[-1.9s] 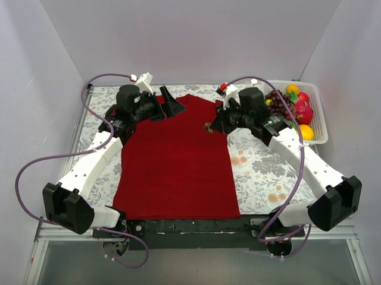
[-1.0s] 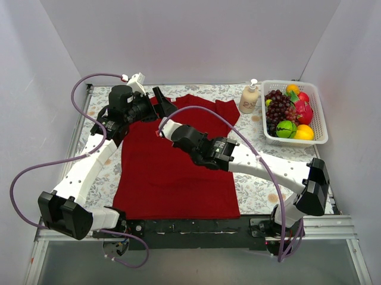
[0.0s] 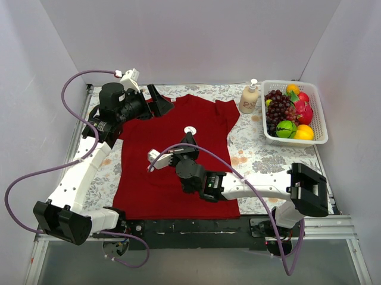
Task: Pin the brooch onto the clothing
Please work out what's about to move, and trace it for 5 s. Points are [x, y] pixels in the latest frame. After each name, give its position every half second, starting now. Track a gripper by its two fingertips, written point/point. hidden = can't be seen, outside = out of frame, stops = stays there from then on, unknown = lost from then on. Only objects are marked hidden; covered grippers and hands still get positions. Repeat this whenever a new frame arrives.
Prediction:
round white brooch: [190, 131] [185, 130] [181, 131] [180, 131] [181, 130] [181, 130] [178, 123] [175, 118] [173, 114] [173, 120] [175, 129]
robot's left gripper: [157, 108]/[174, 105] [164, 111]/[178, 110] [171, 117]/[181, 118] [176, 125]/[181, 124] [178, 129]/[180, 128] [179, 129]/[179, 129] [176, 121]/[176, 121] [173, 111]/[174, 111] [172, 112]/[172, 112] [171, 117]/[171, 117] [173, 127]/[173, 127]
robot's right gripper: [188, 132]/[188, 132] [183, 131]/[183, 131] [178, 134]/[178, 134] [177, 134]/[177, 134] [177, 134]/[177, 134] [178, 133]/[178, 133] [181, 135]/[180, 128] [188, 137]/[188, 127] [190, 132]/[203, 119] [193, 138]/[209, 121] [194, 133]/[208, 117]

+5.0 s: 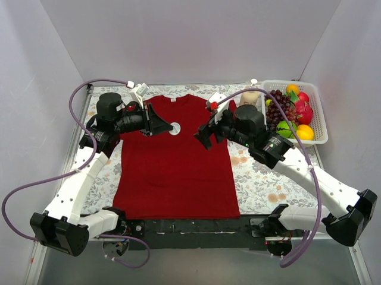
round white brooch: [174, 129] [176, 133] [178, 137] [178, 139] [177, 137] [180, 131] [182, 128] stops
robot's left gripper: [173, 126]/[173, 127] [175, 132]/[176, 132] [176, 134]/[176, 134] [176, 136]/[176, 136] [176, 135]/[176, 135] [170, 124]/[178, 128] [176, 124]/[178, 125] [177, 123]/[179, 125] [179, 124]/[180, 125] [180, 125]/[180, 126] [177, 127]/[178, 127]
robot's right gripper: [194, 134]/[208, 118] [193, 137]/[197, 123] [188, 138]/[188, 130] [182, 135]/[182, 131] [179, 134]/[179, 134] [184, 128]/[184, 128] [185, 125]/[185, 125] [185, 123]/[185, 123] [186, 122]/[186, 122] [184, 125]/[188, 117] [182, 128]/[185, 121]

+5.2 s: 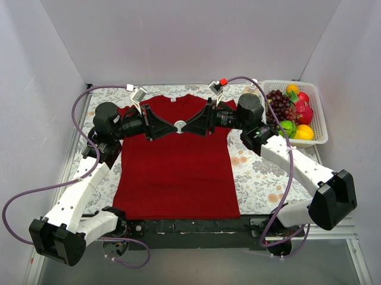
round white brooch: [180, 126] [180, 126] [179, 125] [181, 122] [182, 122] [182, 123] [184, 125] [184, 126] [182, 124] [176, 120] [165, 116]
robot's left gripper: [177, 128]/[178, 128] [178, 128]/[178, 128] [177, 126]/[177, 127] [180, 124]/[180, 124] [180, 124]/[180, 124] [181, 125]/[181, 125] [182, 126]/[182, 126] [181, 127]/[182, 127] [180, 125]/[180, 126] [175, 121]/[175, 121] [163, 117]/[163, 117]
robot's right gripper: [181, 128]/[184, 124] [181, 126]/[182, 123] [181, 124]/[181, 124] [182, 122]/[182, 122] [183, 122]/[183, 122] [182, 123]/[184, 121] [181, 124]/[190, 118] [181, 124]/[191, 117] [179, 128]/[188, 119] [184, 122]/[194, 113] [186, 125]/[196, 117]

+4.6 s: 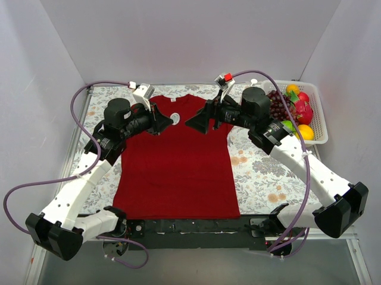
round white brooch: [174, 119] [163, 116] [156, 114] hidden hidden hidden hidden hidden hidden hidden hidden
robot's left gripper: [172, 120]/[173, 120] [161, 117]/[161, 117] [155, 114]/[155, 114] [153, 118]/[154, 118] [151, 117]/[151, 117] [148, 114]/[148, 114] [145, 120]/[145, 121] [143, 120]/[144, 120] [144, 123]/[144, 123] [149, 123]/[149, 123] [154, 121]/[155, 121]
robot's right gripper: [185, 122]/[195, 113] [186, 126]/[196, 118] [190, 128]/[200, 120] [194, 128]/[205, 122] [197, 130]/[207, 126] [199, 130]/[208, 126] [200, 133]/[209, 129] [201, 133]/[210, 129] stops

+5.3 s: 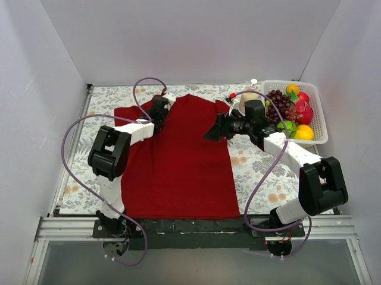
round white brooch: hidden hidden hidden hidden hidden [157, 109] [159, 108] [163, 111] [166, 117] [166, 124] [166, 132]
red T-shirt: [177, 156] [178, 156] [178, 156] [179, 156] [180, 158] [181, 159] [181, 161] [182, 163] [184, 166] [184, 169] [184, 171]
robot's left gripper: [154, 116]/[155, 116] [155, 115]/[156, 115] [152, 112]/[153, 113] [152, 115]/[153, 115] [154, 110]/[155, 111] [154, 109]/[155, 109] [156, 107]/[156, 107] [160, 111]/[161, 111] [163, 118]/[163, 119] [163, 126]/[163, 126] [163, 134]/[163, 134]
robot's right gripper: [203, 136]/[211, 133] [203, 137]/[211, 134] [203, 138]/[211, 135] [203, 139]/[211, 135] [203, 140]/[211, 137] [203, 140]/[211, 137] [203, 140]/[211, 137] [199, 135]/[207, 129] [191, 134]/[199, 125] [187, 132]/[194, 122] [182, 129]/[187, 116]

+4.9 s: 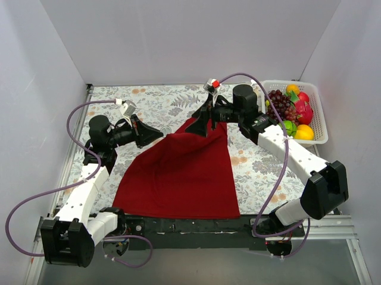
robot's right gripper: [184, 129]/[190, 117] [173, 138]/[177, 124] [171, 140]/[174, 125] [170, 142]/[171, 128] [168, 140]/[169, 129] [167, 137]/[168, 128] [167, 136]/[168, 129] [166, 133]/[167, 129] [165, 132]/[165, 128] [167, 134]/[167, 120] [169, 139]/[169, 126]

